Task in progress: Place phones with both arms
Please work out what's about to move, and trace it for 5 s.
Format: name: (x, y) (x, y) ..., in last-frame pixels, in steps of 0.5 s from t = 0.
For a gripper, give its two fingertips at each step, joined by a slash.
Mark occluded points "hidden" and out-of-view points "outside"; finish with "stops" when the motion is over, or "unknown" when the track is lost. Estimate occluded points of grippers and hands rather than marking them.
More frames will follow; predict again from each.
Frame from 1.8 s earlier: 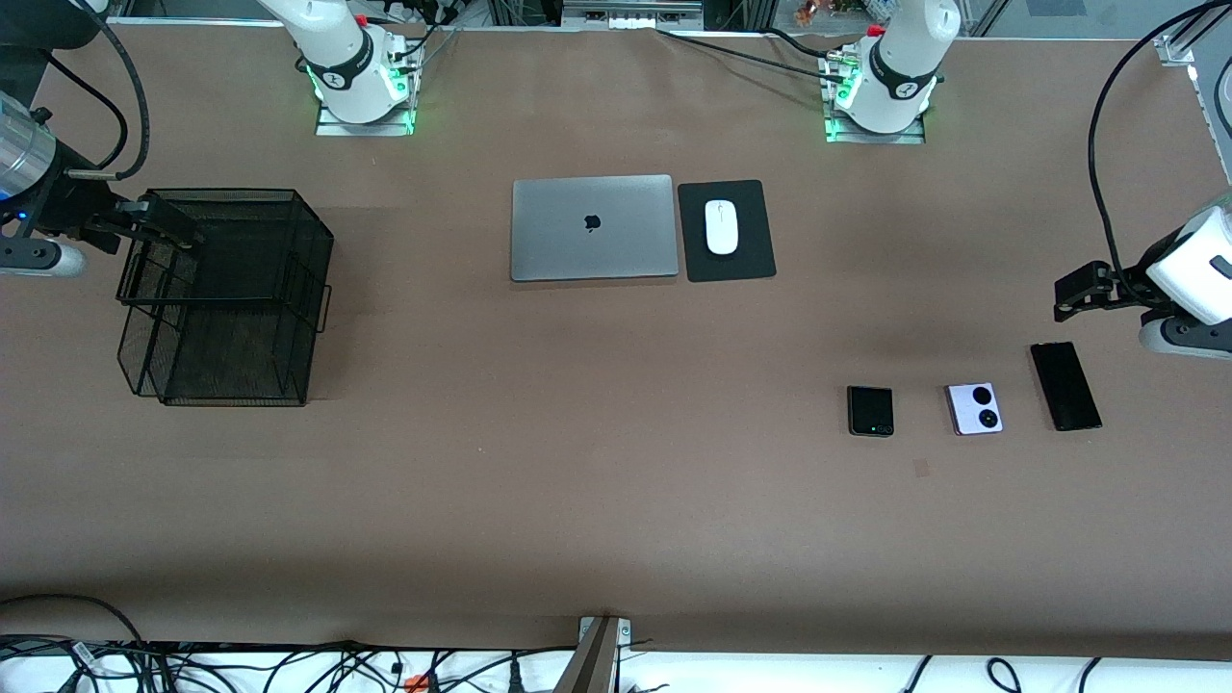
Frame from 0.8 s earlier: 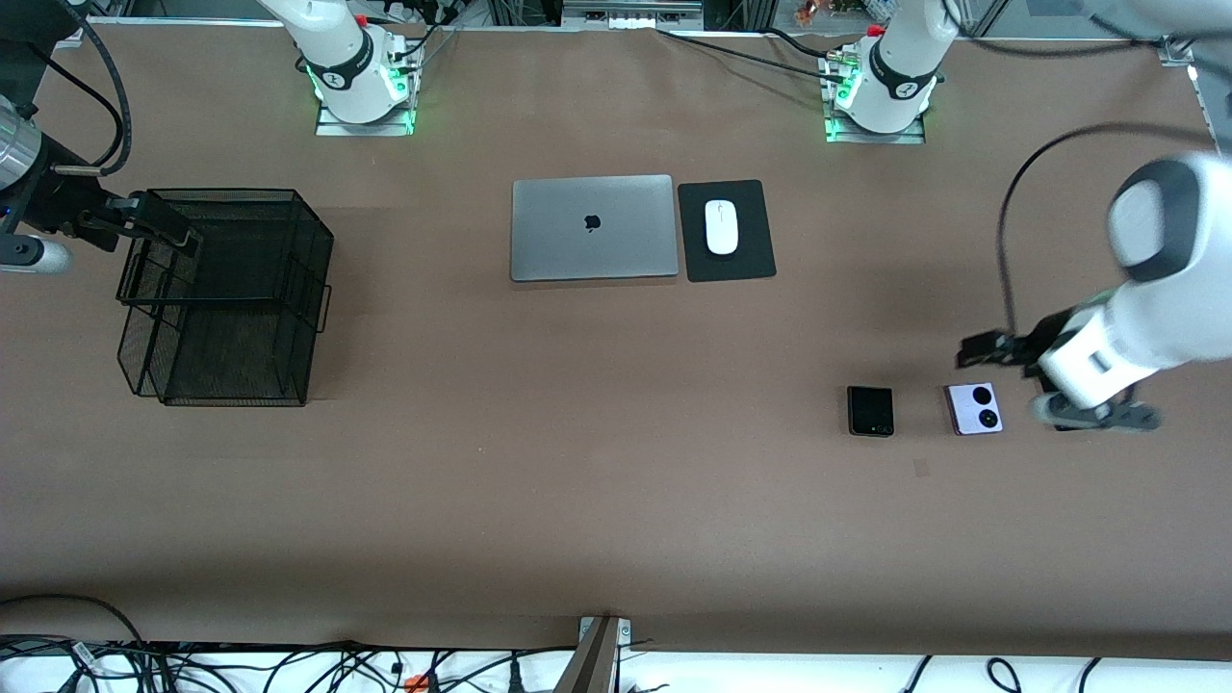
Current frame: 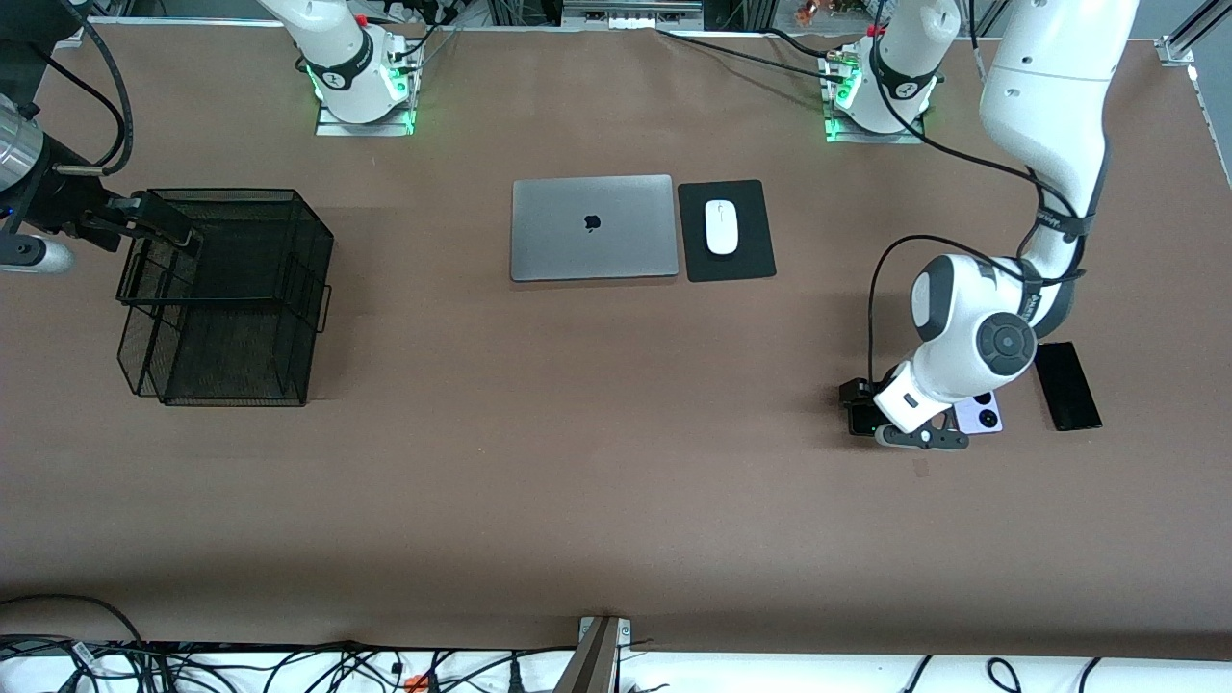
small black folded phone: (870, 410) (870, 410) (870, 410) (872, 417) (822, 413) (714, 397) (654, 397) (593, 397) stops
robot's left gripper: (847, 403)/(897, 407) (843, 402)/(891, 405) (843, 401)/(891, 405) (848, 404)/(888, 407) (813, 402)/(856, 403) (647, 373)/(693, 371) (574, 375)/(616, 371) (555, 371)/(595, 369) (561, 377)/(601, 375) (566, 392)/(620, 386) (718, 409)/(779, 396)
robot's right gripper: (118, 245)/(191, 251) (125, 246)/(197, 251) (125, 246)/(197, 251) (125, 246)/(198, 251) (125, 246)/(198, 251) (125, 246)/(198, 251) (125, 246)/(198, 251) (126, 246)/(198, 251) (132, 250)/(204, 255) (145, 260)/(216, 264) (212, 276)/(282, 271)

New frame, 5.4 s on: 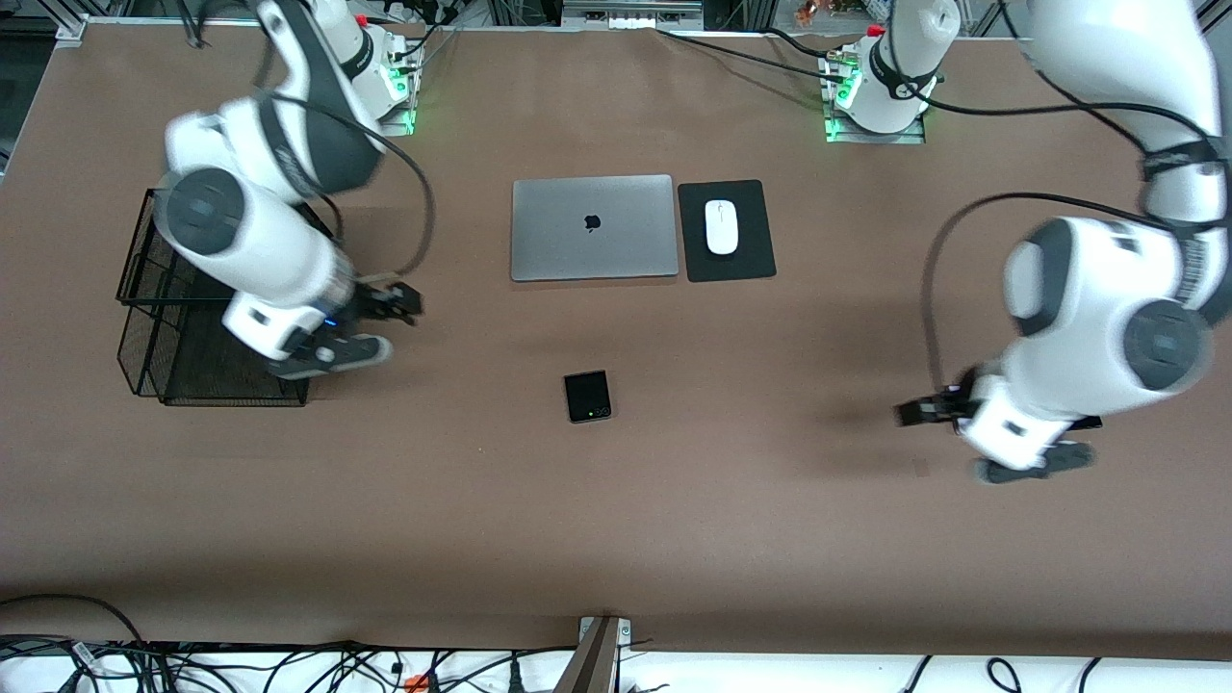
small black folded phone: (587, 397) (587, 397) (587, 397) (587, 397) (569, 398) (536, 399) (433, 391) (259, 362) (128, 300) (158, 262) (168, 253)
lilac folded phone: hidden (974, 408) (974, 408) (974, 408) (974, 411) (973, 417) (906, 413) (762, 402) (612, 398) hidden hidden
robot's left gripper: (902, 418)/(963, 406) (974, 422)/(1029, 417) (945, 417)/(995, 411) (946, 417)/(996, 412) (945, 415)/(995, 410) (948, 415)/(991, 411) (913, 421)/(959, 419) (717, 408)/(765, 400) (583, 403)/(628, 396) (553, 376)/(596, 372) (557, 387)/(602, 383)
robot's right gripper: (342, 332)/(406, 321) (470, 381)/(527, 373) (554, 395)/(606, 385) (563, 395)/(612, 383) (564, 399)/(610, 387) (546, 409)/(588, 400) (407, 395)/(459, 392) (215, 347)/(274, 347) (101, 290)/(155, 292) (140, 250)/(187, 253) (147, 242)/(191, 245)

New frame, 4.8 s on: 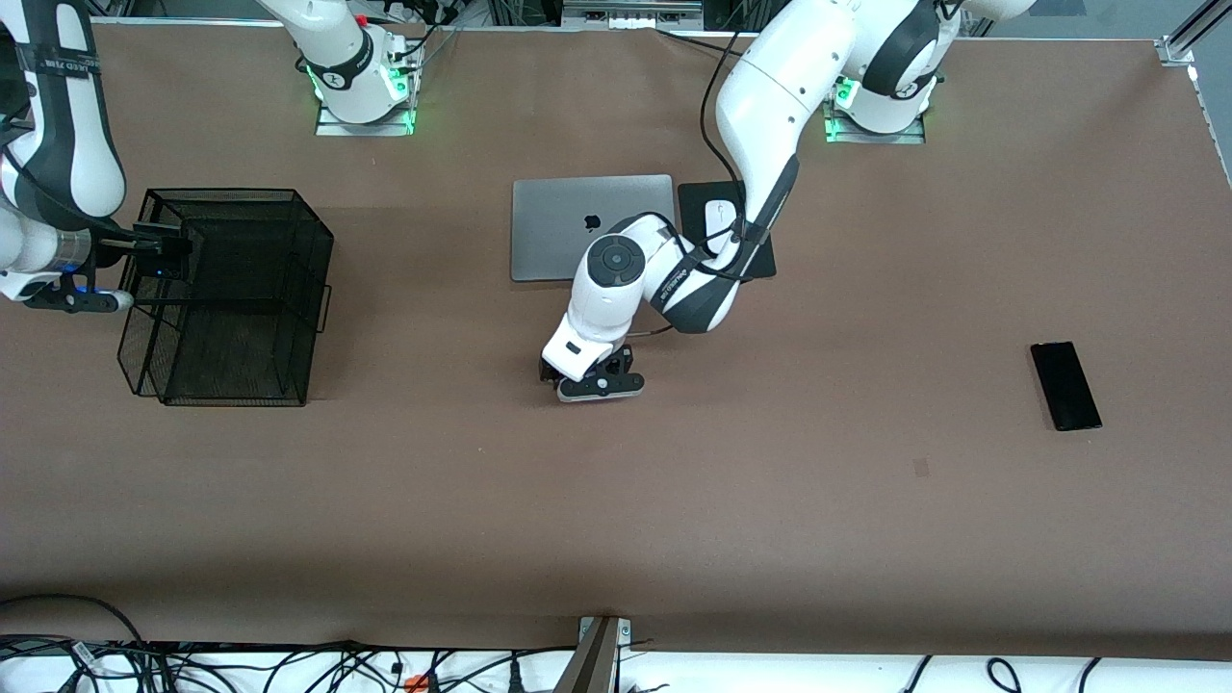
lilac folded phone: hidden hidden (581, 385) (581, 385) (581, 385) (581, 385) (581, 385) (581, 385) (581, 385) (554, 382) (441, 360)
long black smartphone: (1065, 385) (1065, 385) (1065, 385) (1065, 385) (1065, 385) (1065, 385) (1065, 385) (1065, 385) (1065, 385) (1060, 391) (1006, 400)
robot's left gripper: (555, 383)/(598, 379) (560, 399)/(610, 393) (660, 435)/(716, 417) (903, 444)/(962, 429) (1077, 408)/(1139, 401) (1074, 402)/(1128, 394) (1050, 397)/(1099, 387) (1043, 394)/(1091, 384) (1039, 394)/(1086, 384) (1041, 397)/(1080, 389) (976, 411)/(1021, 408)
robot's right gripper: (139, 243)/(185, 247) (143, 241)/(192, 244) (123, 257)/(184, 258) (205, 321)/(270, 310) (392, 396)/(446, 372) (511, 394)/(561, 374) (552, 385)/(600, 367) (553, 392)/(601, 376) (558, 391)/(603, 376) (535, 392)/(578, 380) (377, 349)/(433, 350)

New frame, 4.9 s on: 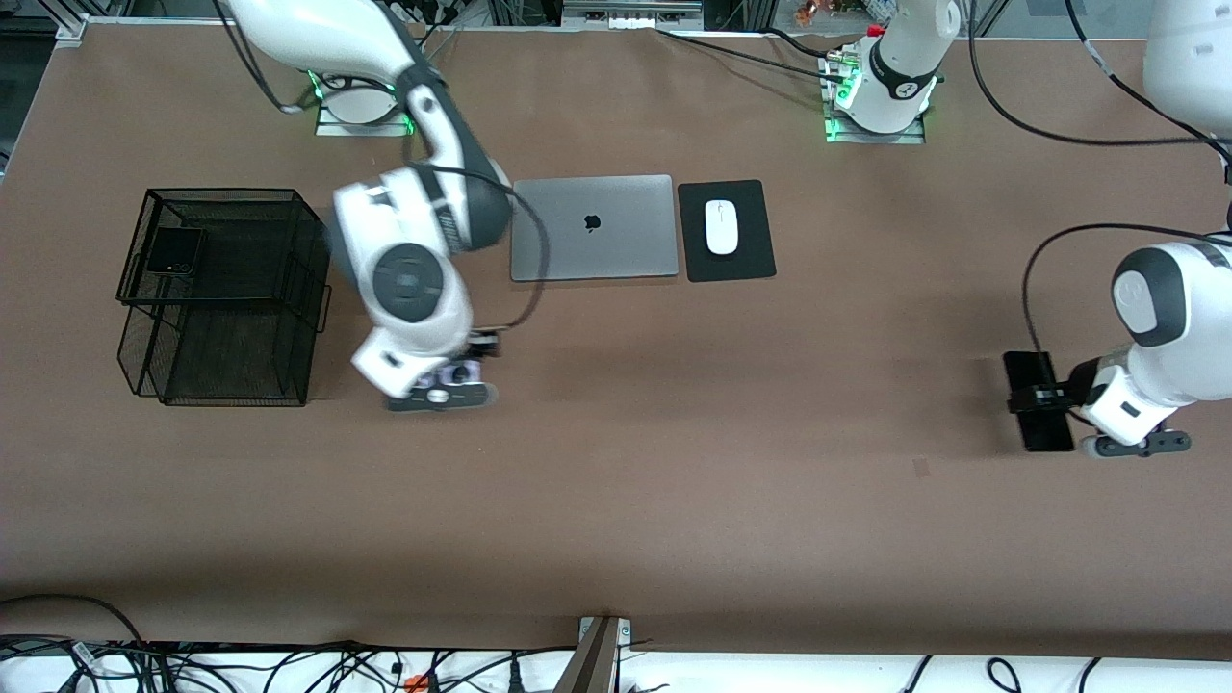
lilac folded phone: (456, 370) (383, 323) (310, 276) (248, 238) (244, 244) stops
long black smartphone: (1038, 400) (889, 398) (741, 396) (615, 395) stops
robot's left gripper: (1007, 407)/(1051, 404) (806, 427)/(852, 422) (640, 423)/(683, 414) (587, 398)/(628, 389) (580, 396)/(621, 388) (577, 405)/(627, 396) (647, 435)/(704, 418) (895, 432)/(966, 416) (1029, 387)/(1105, 379) (1017, 363)/(1090, 358) (1038, 338)/(1115, 340)
robot's right gripper: (416, 359)/(469, 356) (232, 301)/(290, 307) (186, 242)/(237, 251) (228, 229)/(273, 235) (222, 238)/(273, 243) (205, 246)/(261, 250) (232, 284)/(299, 283) (391, 335)/(451, 323) (514, 381)/(568, 369) (569, 389)/(617, 375) (581, 390)/(626, 379)

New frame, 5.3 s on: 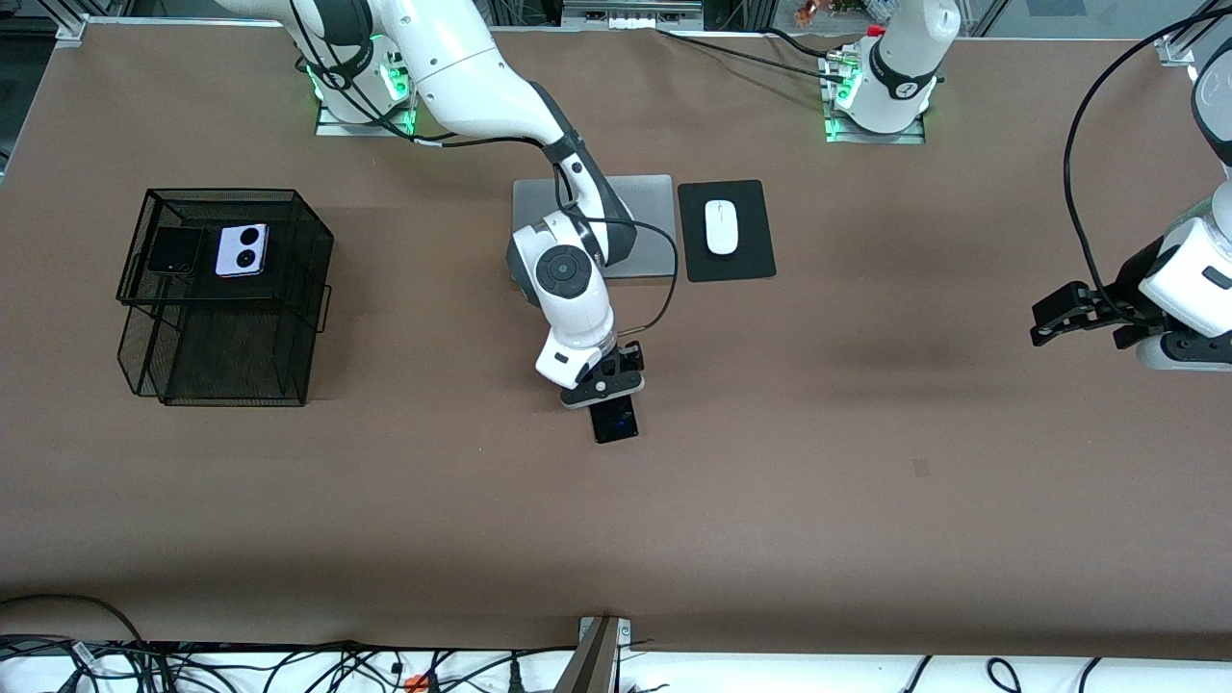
long black smartphone: (608, 397) (544, 398) (386, 402) (254, 383) (180, 368) (198, 363) (203, 357) stops
robot's right gripper: (584, 390)/(624, 380) (526, 384)/(571, 378) (361, 387)/(413, 383) (174, 363)/(230, 356) (151, 346)/(203, 342) (175, 344)/(221, 341) (186, 342)/(227, 339) (180, 346)/(230, 341) (128, 365)/(189, 353) (99, 354)/(167, 336) (120, 330)/(193, 317)

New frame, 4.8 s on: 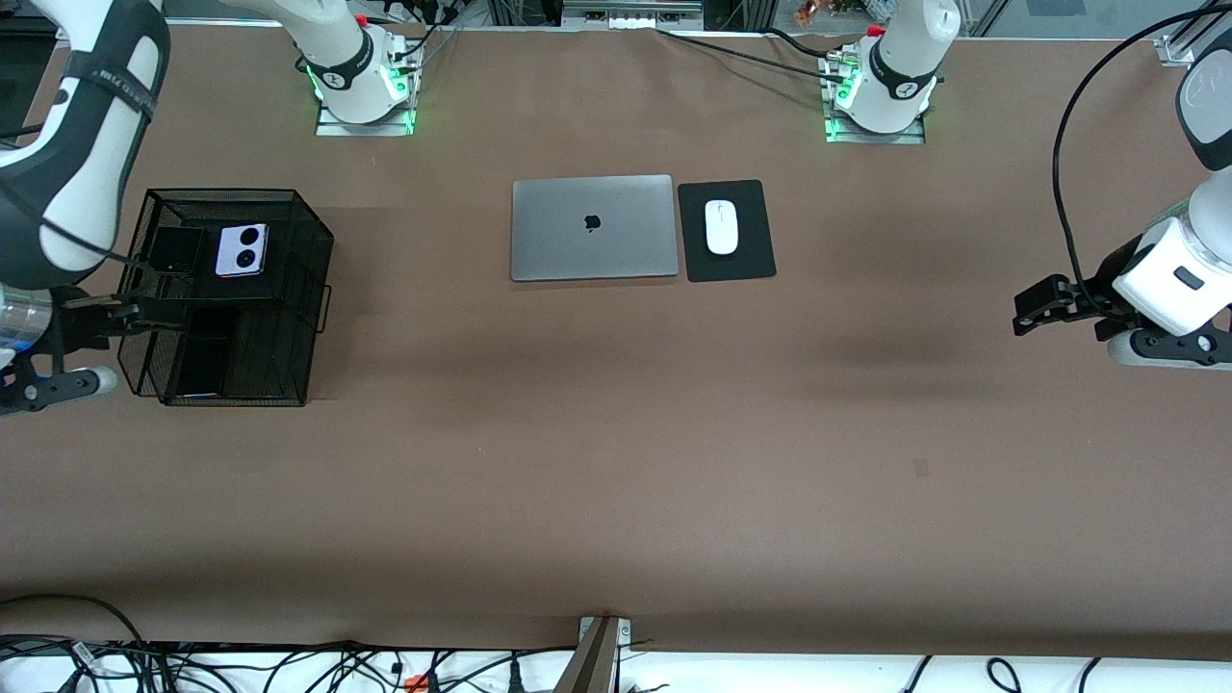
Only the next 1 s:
robot's left gripper: (1018, 327)/(1094, 332) (1026, 323)/(1102, 328) (1049, 302)/(1129, 307)
robot's right gripper: (107, 340)/(179, 325) (133, 303)/(209, 299) (124, 251)/(196, 255)

